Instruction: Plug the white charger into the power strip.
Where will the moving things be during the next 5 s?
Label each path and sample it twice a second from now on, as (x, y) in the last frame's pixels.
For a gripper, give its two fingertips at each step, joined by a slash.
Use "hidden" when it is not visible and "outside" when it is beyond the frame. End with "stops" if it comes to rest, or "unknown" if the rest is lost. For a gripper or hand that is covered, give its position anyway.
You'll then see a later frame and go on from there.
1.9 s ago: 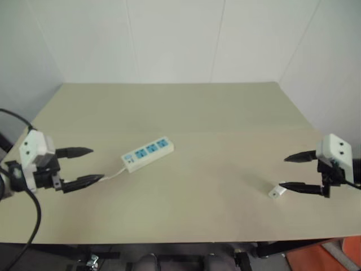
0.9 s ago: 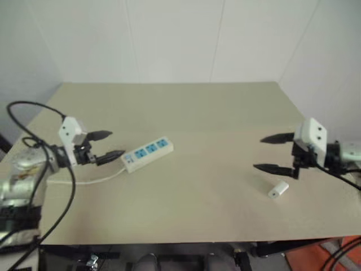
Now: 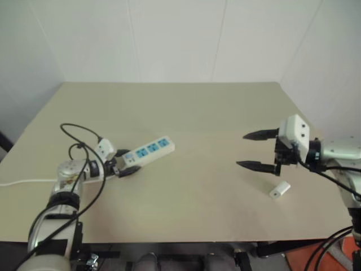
white power strip with blue sockets: (148, 154) (152, 153) (155, 153) (160, 151) (162, 150) (185, 170) (195, 183) (198, 187) stops
left gripper: (131, 151)/(141, 167) (136, 152)/(145, 168) (140, 153)/(150, 168) (144, 151)/(154, 165) (145, 151)/(155, 164) (165, 164)/(172, 182) (174, 174)/(178, 194) (176, 177)/(180, 198) stops
right gripper: (243, 137)/(236, 163) (243, 136)/(237, 162) (244, 136)/(237, 161) (243, 136)/(236, 161) (243, 135)/(236, 161) (245, 133)/(238, 160) (256, 139)/(249, 163) (271, 154)/(273, 180) (276, 169)/(289, 195) (270, 179)/(288, 201) (267, 183)/(286, 203)

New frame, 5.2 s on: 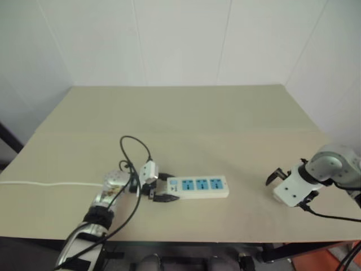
white charger: (284, 193) (283, 192) hidden (234, 152) (211, 161) (188, 170) (180, 172) (183, 169) (183, 172) (184, 174) (185, 177)
right gripper: (266, 185)/(285, 204) (268, 188)/(285, 203) (267, 185)/(273, 192) (224, 148)/(226, 159) (203, 156)/(202, 166) (181, 164)/(179, 173) (174, 165)/(171, 174) (177, 162)/(175, 171) (177, 166)/(175, 175) (178, 168)/(176, 177) (179, 171)/(177, 180)

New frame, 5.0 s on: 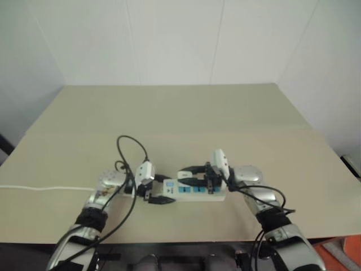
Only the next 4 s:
left gripper: (172, 178)/(176, 200) (171, 179)/(175, 200) (171, 179)/(175, 201) (170, 180)/(174, 201) (170, 180)/(174, 201) (170, 180)/(174, 201) (162, 177)/(165, 200) (142, 172)/(144, 197) (122, 166)/(122, 194)
right gripper: (179, 171)/(177, 180) (179, 171)/(177, 181) (178, 172)/(176, 182) (177, 172)/(175, 182) (177, 172)/(175, 184) (178, 173)/(175, 192) (190, 171)/(187, 194) (218, 165)/(214, 188) (245, 159)/(241, 182)

